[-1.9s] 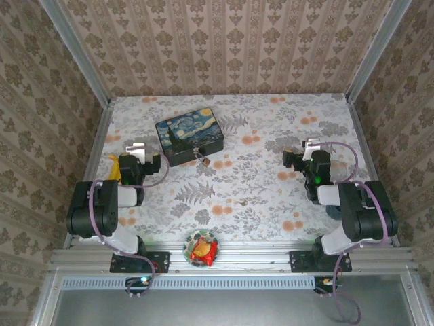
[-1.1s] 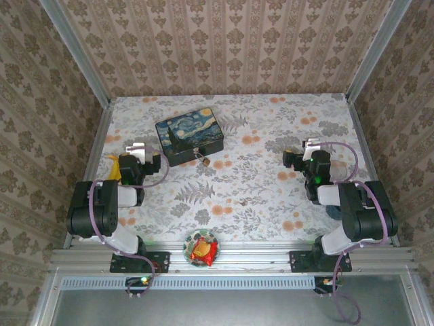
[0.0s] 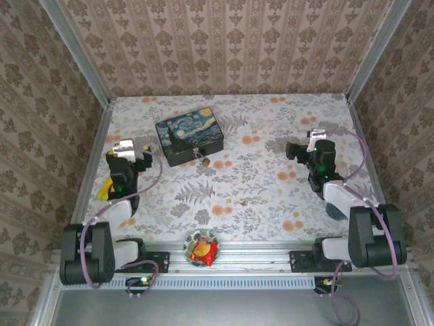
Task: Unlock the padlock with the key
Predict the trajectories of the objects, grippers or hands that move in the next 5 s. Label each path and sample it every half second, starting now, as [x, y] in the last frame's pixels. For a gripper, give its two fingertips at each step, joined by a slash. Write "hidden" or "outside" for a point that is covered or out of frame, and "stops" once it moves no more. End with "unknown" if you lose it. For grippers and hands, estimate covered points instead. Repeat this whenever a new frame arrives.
small metal key: [242, 202] [242, 202] [242, 202] [242, 202] hidden hidden hidden hidden hidden [218, 202] hidden
robot's left gripper: [118, 149]/[143, 146] [127, 154]/[152, 150] [147, 162]/[171, 159] [146, 163]/[169, 159] [145, 164]/[168, 159] [145, 165]/[169, 159] [145, 165]/[168, 159] [145, 165]/[168, 159] [144, 165]/[167, 159] [143, 167]/[166, 161] [139, 164]/[162, 157]
robot's right gripper: [292, 143]/[316, 144] [277, 156]/[299, 155] [259, 182]/[274, 180] [250, 189]/[260, 187] [245, 198]/[252, 197] [243, 205]/[251, 203] [243, 206]/[251, 204] [244, 206]/[251, 204] [243, 206]/[250, 204] [244, 205]/[245, 205] [238, 199]/[239, 199]

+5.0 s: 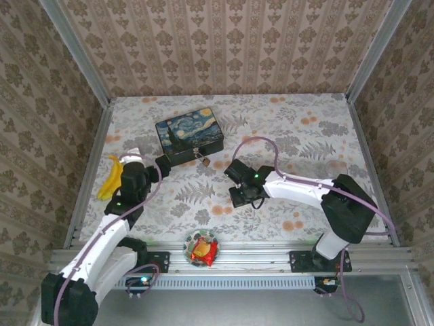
robot's left gripper: [140, 164]/[162, 157] [122, 189]/[143, 175] [137, 206]/[150, 196] [137, 201]/[147, 195] [139, 197]/[146, 193] [145, 194]/[153, 190] [135, 202]/[151, 194] [143, 199]/[155, 194] [155, 196]/[166, 191] [148, 206]/[157, 201] [152, 206]/[158, 202]
robot's right gripper: [238, 199]/[239, 199] [243, 191]/[249, 189] [253, 179]/[271, 177] stops

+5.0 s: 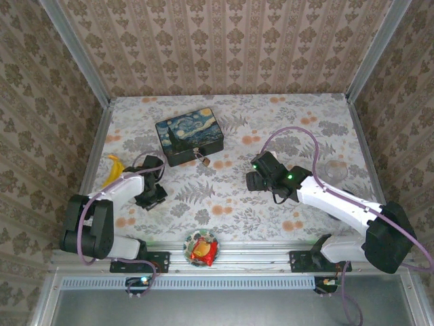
robot's left gripper: [152, 205]/[158, 202] [156, 203]/[156, 203] [176, 179]/[176, 179] [157, 192]/[168, 189] [144, 203]/[153, 195] [148, 201]/[154, 196] [149, 200]/[153, 196] [150, 201]/[151, 200] [168, 181]/[168, 181] [199, 168]/[199, 168] [219, 159]/[219, 159]
robot's right gripper: [252, 179]/[273, 177] [252, 179]/[273, 177] [253, 179]/[275, 176] [252, 177]/[276, 175] [253, 179]/[278, 177] [253, 180]/[278, 178] [253, 180]/[278, 178] [253, 180]/[278, 178] [255, 179]/[281, 177] [255, 172]/[275, 171] [244, 170]/[251, 166]

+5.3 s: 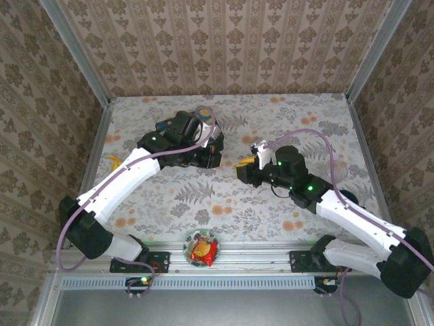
small metal key: [222, 164] [223, 164] [224, 165] [224, 164] [226, 163] [243, 157] [258, 153] [263, 153] [257, 149] [254, 146] [252, 145]
robot's left gripper: [221, 162]/[221, 162] [222, 164]/[222, 164] [223, 164]/[223, 164] [224, 163]/[224, 163] [220, 161]/[226, 162] [193, 155]/[212, 155] [193, 158]/[213, 157] [204, 163]/[220, 161] [224, 157]/[235, 158] [241, 146]/[246, 147] [247, 146]/[251, 147]
robot's right gripper: [234, 168]/[240, 163] [223, 171]/[228, 166] [222, 169]/[225, 165] [221, 169]/[223, 166] [224, 167]/[224, 166] [239, 156]/[239, 155] [268, 156]/[268, 156] [264, 155]/[265, 155] [260, 149]/[260, 149] [257, 143]/[258, 144] [254, 142]/[254, 143]

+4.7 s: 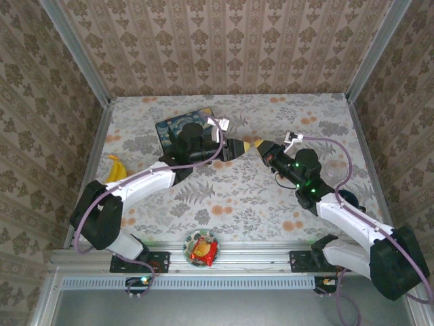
small metal key: [252, 145] [252, 145] [251, 145] [249, 145] [241, 149] [233, 160] [230, 167] [229, 171] stops
robot's left gripper: [245, 145]/[249, 146] [249, 147]/[251, 147] [250, 146]/[252, 146] [249, 143]/[249, 143] [239, 149]/[239, 149] [228, 160]/[228, 160] [224, 170]/[224, 170] stops
robot's right gripper: [256, 143]/[256, 143] [254, 142]/[254, 142] [253, 143]/[253, 143] [252, 141]/[252, 141] [252, 143]/[256, 148] [258, 153]/[265, 151] [251, 169]/[258, 163] [234, 173]/[236, 168] [231, 175]/[234, 170] [232, 175]/[233, 171] [233, 174]/[233, 174]

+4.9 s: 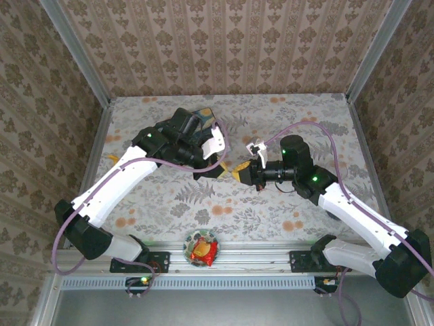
small metal key: [230, 172] [239, 171] [249, 169] [255, 167] stops
robot's left gripper: [226, 172]/[226, 172] [215, 145]/[226, 161] [187, 153]/[209, 152] [185, 167]/[207, 160] [194, 157]/[213, 150] [192, 158]/[208, 152] [187, 162]/[203, 158] [194, 163]/[210, 159] [194, 164]/[207, 161] [193, 170]/[205, 167] [195, 165]/[205, 162]
robot's right gripper: [233, 174]/[233, 173] [234, 172]/[234, 171] [252, 165]/[252, 165] [258, 168]/[258, 168] stops

